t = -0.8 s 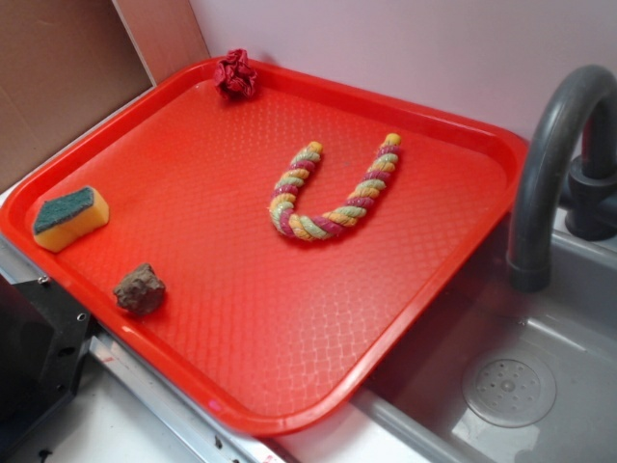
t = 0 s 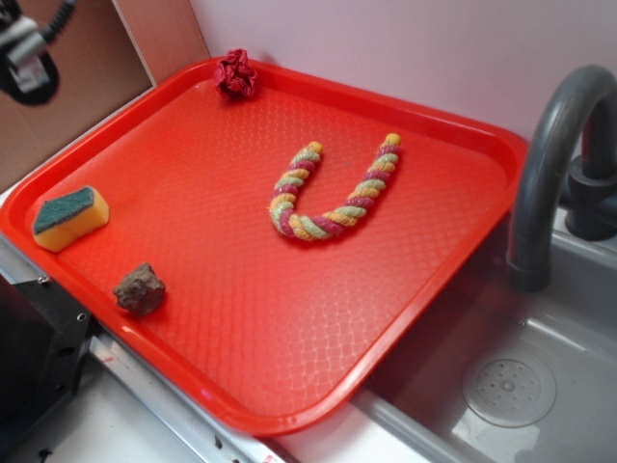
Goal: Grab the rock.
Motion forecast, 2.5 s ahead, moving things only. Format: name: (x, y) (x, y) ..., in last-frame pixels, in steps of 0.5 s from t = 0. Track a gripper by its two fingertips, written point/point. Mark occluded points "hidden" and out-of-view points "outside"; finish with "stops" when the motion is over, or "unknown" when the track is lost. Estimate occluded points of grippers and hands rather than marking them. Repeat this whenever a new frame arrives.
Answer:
robot's right gripper: (0, 64)/(39, 84) (72, 166)/(108, 200) (95, 225)/(127, 256) (135, 270)/(167, 305) (145, 305)/(182, 346) (138, 310)/(169, 342)

